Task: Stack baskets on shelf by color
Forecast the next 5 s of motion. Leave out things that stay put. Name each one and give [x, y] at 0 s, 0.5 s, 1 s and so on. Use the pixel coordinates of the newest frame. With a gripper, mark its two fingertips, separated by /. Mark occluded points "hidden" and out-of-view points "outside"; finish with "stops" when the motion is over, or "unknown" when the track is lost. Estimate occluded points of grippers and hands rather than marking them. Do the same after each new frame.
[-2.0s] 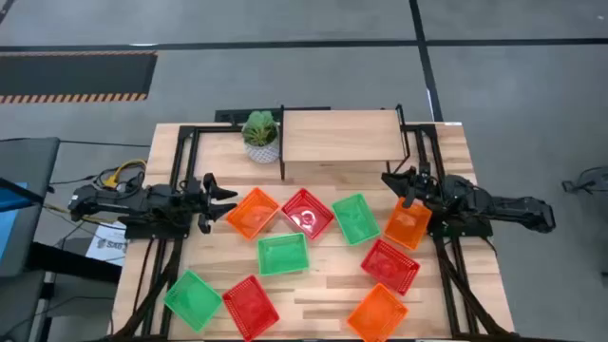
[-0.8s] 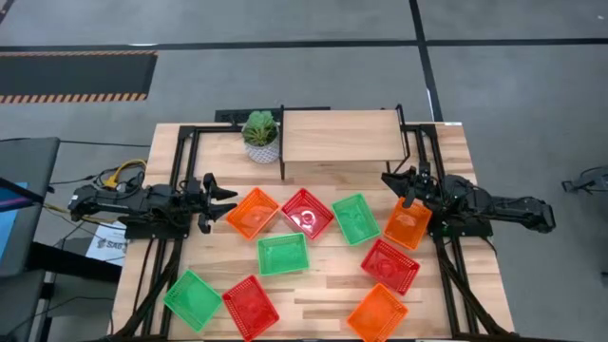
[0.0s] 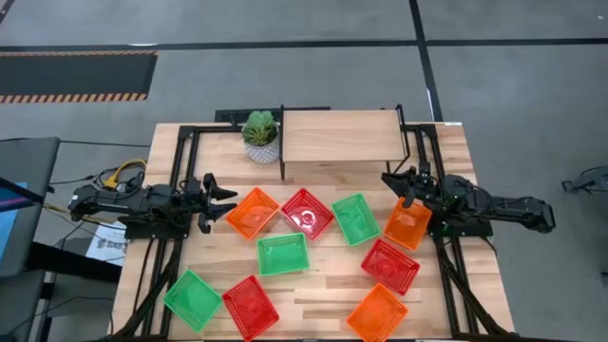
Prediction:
robot's left gripper: [237, 196]/[236, 205] [237, 193]/[236, 199] [230, 179]/[227, 181] [214, 157]/[210, 158] [212, 152]/[207, 152] [221, 150]/[218, 152] [228, 159]/[223, 162] [230, 163]/[226, 166] [232, 167]/[228, 171] stops
robot's right gripper: [381, 178]/[382, 175] [381, 178]/[382, 175] [382, 175]/[382, 172] [388, 169]/[387, 168] [413, 156]/[416, 153] [419, 182]/[428, 171] [394, 189]/[405, 178] [372, 206]/[384, 195] [364, 214]/[377, 204] [365, 215]/[374, 208] [368, 210]/[368, 210]

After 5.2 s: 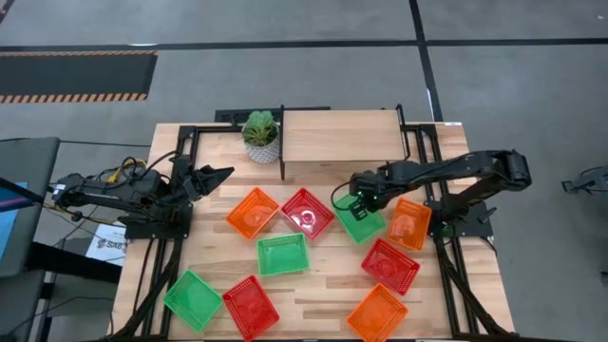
green plastic basket: [359, 218] [342, 192] [320, 154] [306, 132] [305, 132] [305, 131] [304, 131] [304, 131] [301, 130] stops
robot's right gripper: [368, 207]/[368, 207] [347, 183]/[347, 183] [320, 139]/[321, 139] [317, 131]/[318, 131] [317, 129]/[319, 130] [316, 127]/[321, 128] [317, 121]/[328, 120] [330, 139]/[338, 137] [323, 140]/[330, 138] [317, 144]/[324, 142] [324, 146]/[331, 143]

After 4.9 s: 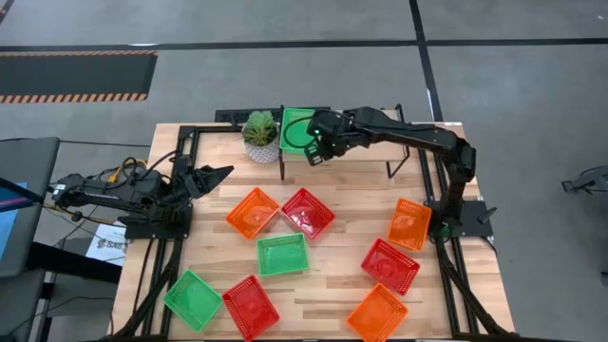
robot's left gripper: [233, 168]/[231, 170] [233, 168]/[231, 170] [233, 166]/[231, 168] [233, 166]/[231, 168] [233, 167]/[231, 169] [234, 169]/[232, 171] [235, 173]/[233, 176] [237, 177]/[235, 181] stops
robot's right gripper: [324, 150]/[331, 147] [325, 126]/[331, 123] [320, 120]/[326, 118] [318, 120]/[325, 118] [329, 117]/[335, 115] [324, 169]/[329, 163] [281, 218]/[285, 203] [281, 245]/[280, 230] [281, 250]/[280, 235] [287, 252]/[285, 239] [287, 245]/[286, 242]

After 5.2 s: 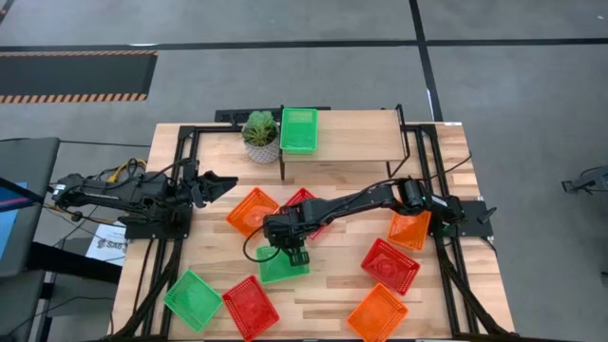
green plastic basket: [283, 261] [287, 242] [291, 193] [296, 137] [317, 102] [318, 105] [302, 112] [302, 119] [302, 119] [297, 122] [299, 124]
robot's right gripper: [287, 244]/[287, 243] [295, 230]/[295, 230] [312, 155]/[312, 155] [310, 112]/[310, 112] [338, 102]/[338, 102] [330, 121]/[330, 121] [312, 122]/[312, 122] [318, 127]/[318, 127] [318, 127]/[319, 127] [309, 130]/[310, 130] [313, 129]/[314, 129]

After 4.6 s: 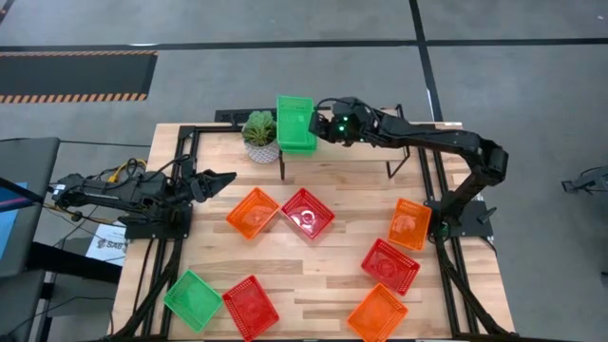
robot's left gripper: [236, 174]/[235, 177] [236, 174]/[235, 177] [236, 174]/[235, 177] [236, 174]/[235, 177] [236, 174]/[234, 177] [235, 173]/[234, 175] [235, 172]/[234, 174] [235, 172]/[234, 174] [239, 188]/[235, 190] [226, 263]/[223, 265] [200, 288]/[194, 299]
robot's right gripper: [310, 129]/[311, 129] [315, 131]/[316, 131] [316, 132]/[317, 132] [314, 131]/[319, 132] [315, 126]/[321, 127] [328, 144]/[334, 143] [320, 149]/[326, 149] [318, 149]/[323, 148] [320, 150]/[325, 149] [340, 173]/[345, 170] [335, 192]/[340, 189]

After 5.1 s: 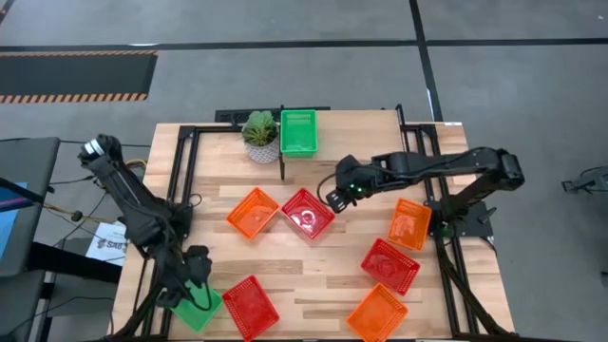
green plastic basket: [193, 300] [197, 297] [200, 295] [204, 292] [228, 241] [253, 182] [270, 159] [280, 146] [292, 146] [298, 145] [299, 145]
red plastic basket: [251, 307] [252, 305] [254, 304] [256, 302] [264, 299] stops
robot's left gripper: [198, 288]/[192, 300] [208, 275]/[199, 290] [205, 277]/[201, 284] [204, 273]/[204, 273] [215, 233]/[215, 233] [240, 181]/[240, 181] [256, 157]/[256, 157] [263, 146]/[263, 146] [276, 148]/[276, 148] [278, 148]/[278, 148] [275, 151]/[286, 164]
robot's right gripper: [335, 194]/[340, 190] [335, 201]/[340, 197] [336, 208]/[340, 204] [335, 210]/[340, 206] [331, 213]/[337, 210] [306, 187]/[310, 184] [300, 170]/[309, 161] [302, 156]/[313, 148] [304, 150]/[315, 143] [312, 143]/[313, 143] [311, 140]/[312, 139]

